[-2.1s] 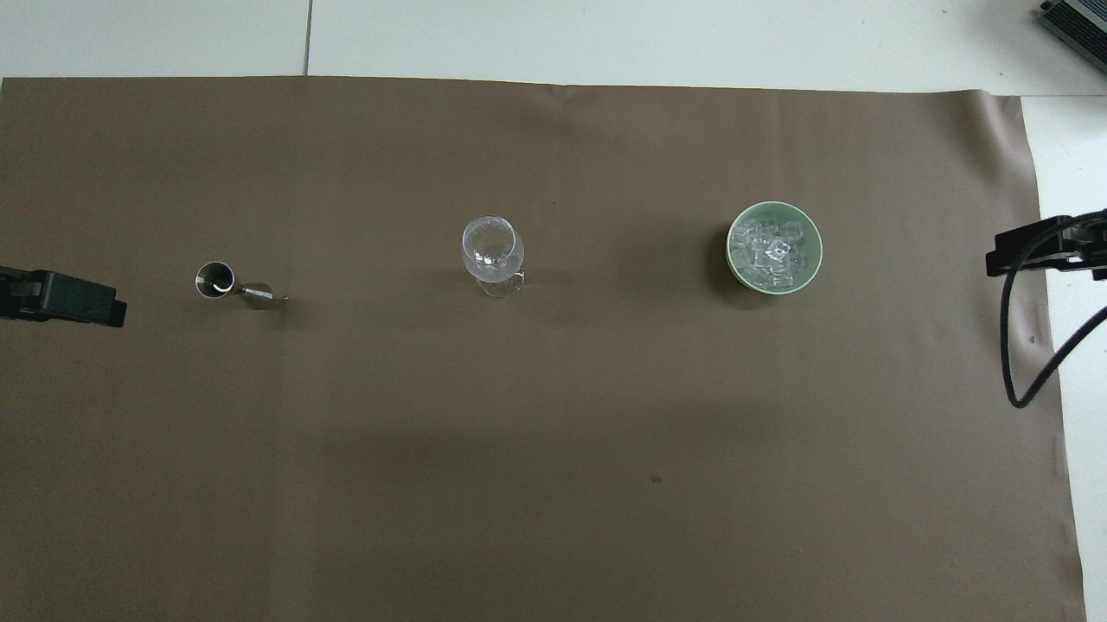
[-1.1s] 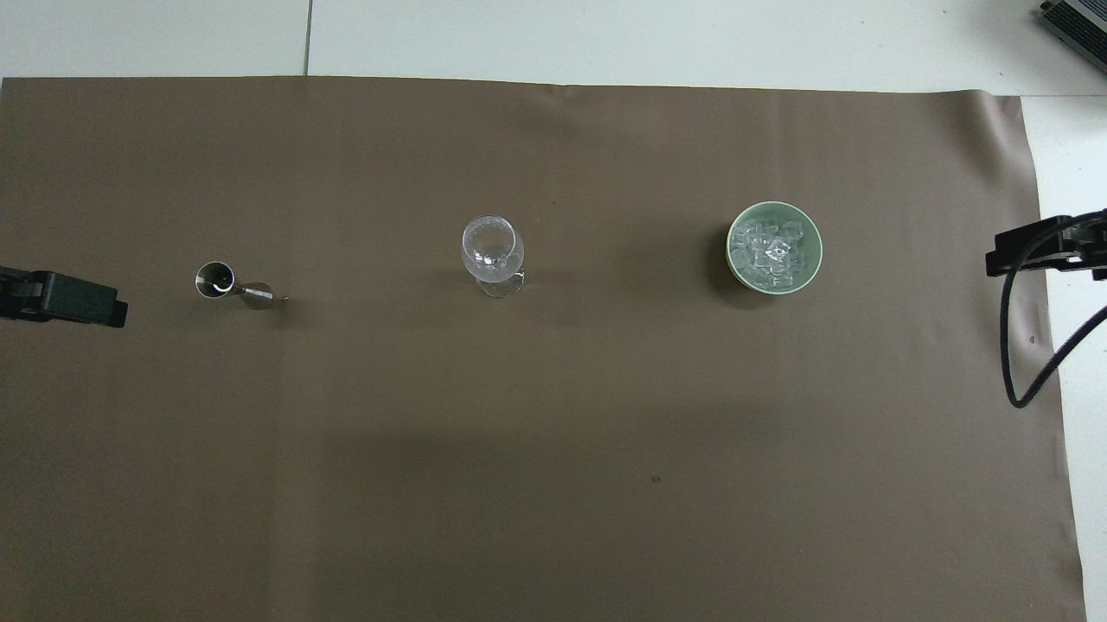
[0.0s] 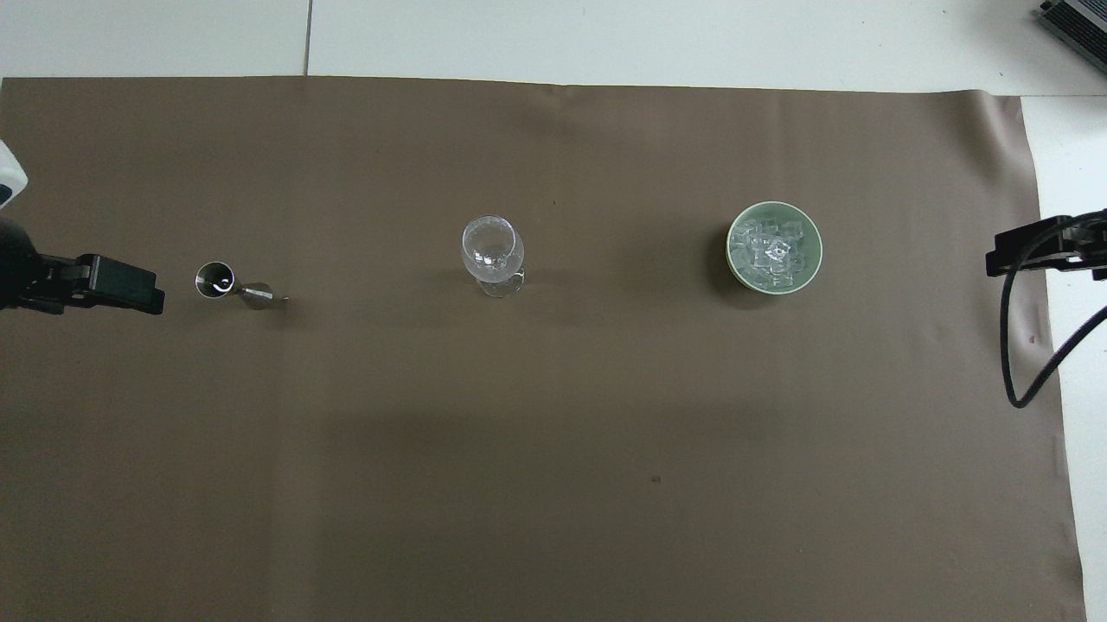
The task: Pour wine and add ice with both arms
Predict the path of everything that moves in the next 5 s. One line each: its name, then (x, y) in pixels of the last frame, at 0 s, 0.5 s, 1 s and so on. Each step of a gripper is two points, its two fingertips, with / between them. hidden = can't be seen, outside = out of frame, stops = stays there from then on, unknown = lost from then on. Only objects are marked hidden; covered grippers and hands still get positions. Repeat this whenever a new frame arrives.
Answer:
robot's left gripper: (153, 302)/(60, 303) (158, 292)/(73, 316) (152, 291)/(84, 347) (156, 290)/(115, 366) (159, 282)/(136, 360) (142, 272)/(133, 346) (136, 265)/(137, 337) (158, 265)/(163, 329) (180, 267)/(189, 329) (212, 261)/(225, 320) (229, 257)/(244, 314)

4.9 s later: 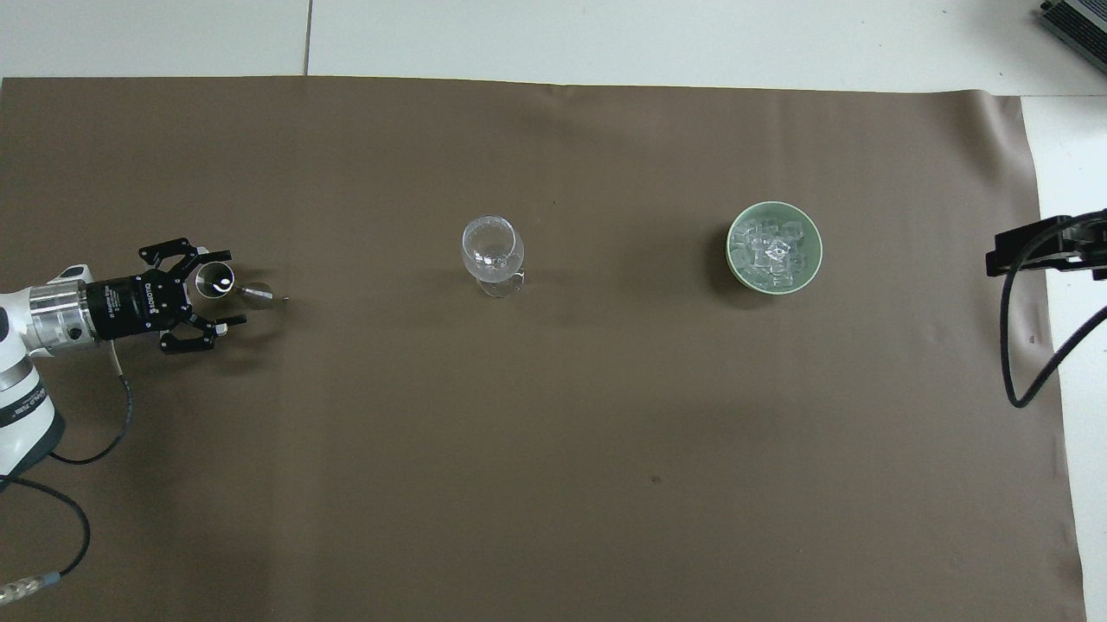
steel jigger: (237, 287) (237, 287) (237, 287) (237, 287) (236, 287) (233, 285) (234, 283) (240, 274) (258, 256) (299, 243) (352, 237)
robot's left gripper: (228, 256)/(243, 314) (233, 259)/(247, 317) (233, 257)/(248, 310) (240, 263)/(251, 300) (243, 267)/(251, 296) (245, 272)/(250, 289) (246, 274)/(250, 287) (252, 267)/(255, 281) (271, 247)/(274, 263) (313, 234)/(315, 251) (364, 231)/(366, 247)

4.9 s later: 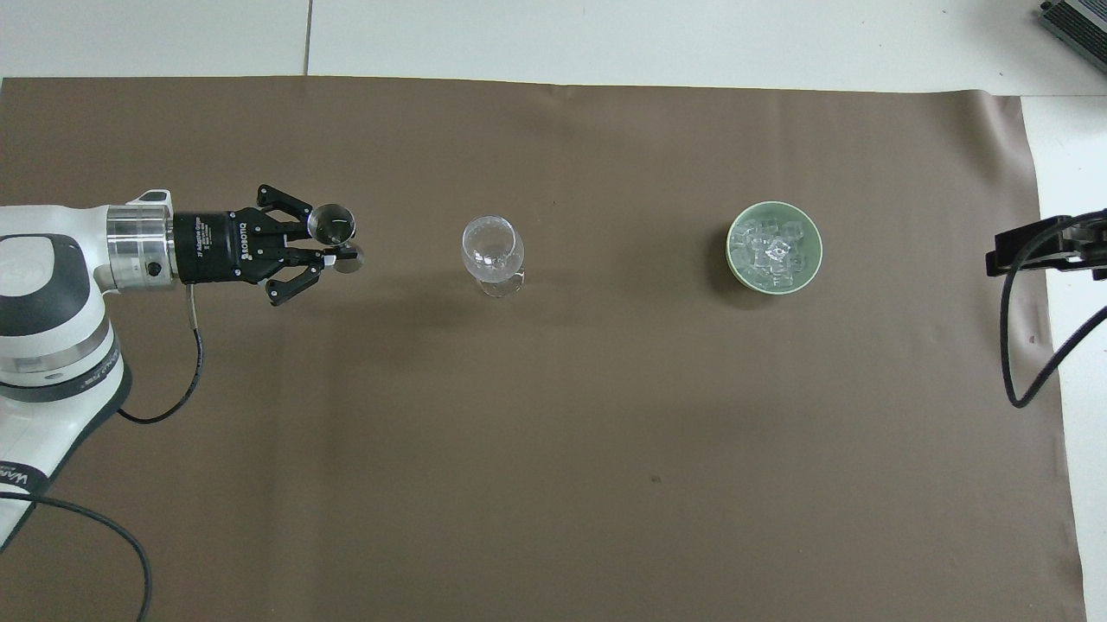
steel jigger: (339, 238) (382, 235) (415, 237) (420, 236) (427, 234) (432, 231) (434, 228) (443, 231) (446, 232) (442, 225) (441, 221)
robot's left gripper: (350, 232)/(352, 248) (393, 228)/(396, 245) (422, 230)/(425, 246) (424, 230)/(427, 246) (429, 228)/(432, 245) (435, 223)/(437, 240) (432, 219)/(435, 236) (442, 222)/(444, 239) (442, 220)/(443, 237) (437, 214)/(438, 232) (438, 209)/(439, 227)

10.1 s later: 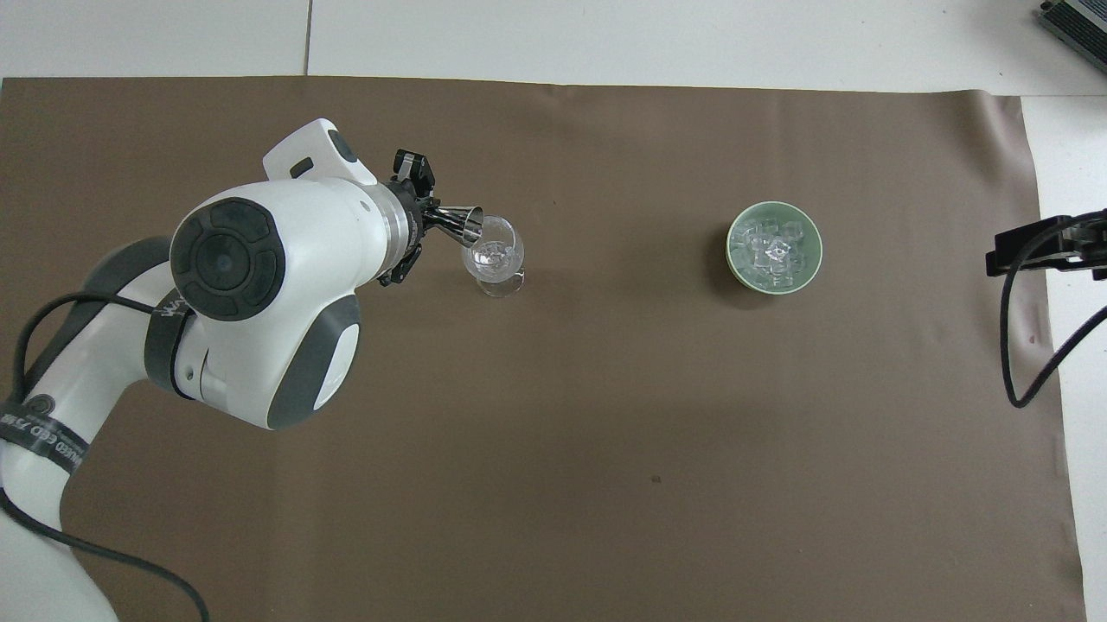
steel jigger: (441, 218) (446, 218) (443, 216) (449, 219) (446, 219) (446, 218) (452, 223) (455, 225) (450, 225) (433, 231) (394, 239)
robot's left gripper: (430, 199)/(427, 217) (433, 199)/(430, 216) (431, 197)/(427, 215) (434, 199)/(430, 216) (431, 197)/(426, 214) (430, 197)/(425, 214) (436, 200)/(431, 217) (441, 203)/(436, 220) (436, 201)/(431, 218) (424, 213)/(422, 231) (386, 231)/(384, 248)

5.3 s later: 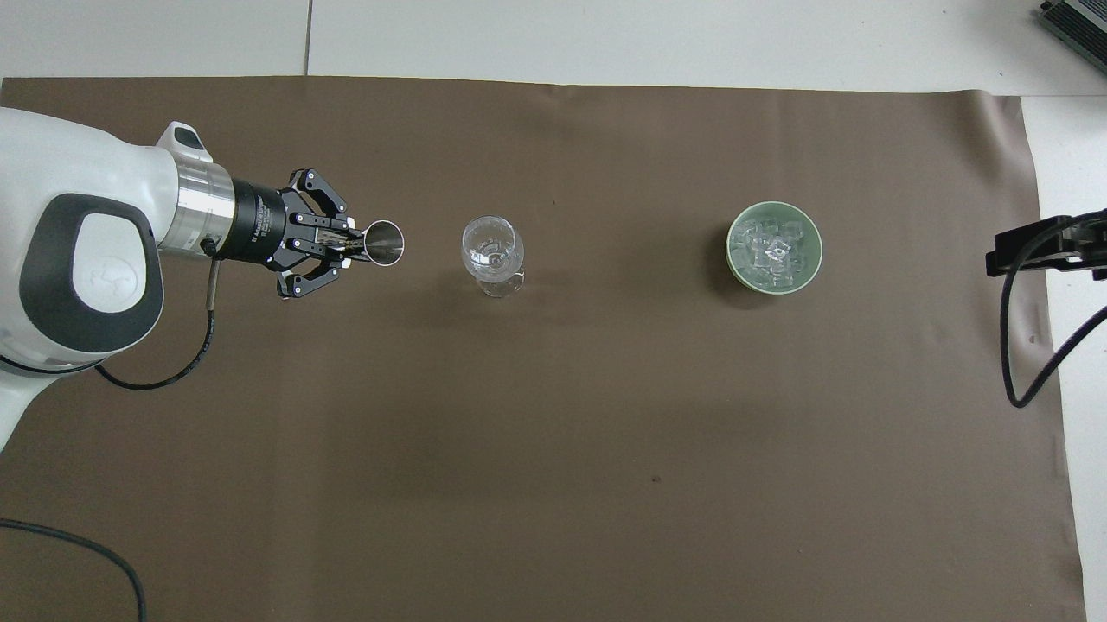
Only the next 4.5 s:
steel jigger: (365, 244) (327, 259) (299, 268) (269, 278) (245, 274) (241, 270) (240, 277) stops
robot's left gripper: (363, 237)/(362, 254) (333, 252)/(332, 269) (309, 261)/(309, 277) (280, 275)/(281, 289) (250, 267)/(253, 281) (255, 261)/(258, 275) (251, 269)/(254, 283) stops
robot's right gripper: (1095, 266)/(995, 263) (1095, 266)/(995, 263) (1094, 266)/(995, 263) (973, 252)/(890, 250) (834, 237)/(768, 233) (813, 239)/(750, 236) (817, 241)/(755, 237) (821, 248)/(761, 229) (801, 254)/(753, 229) (798, 253)/(763, 233)

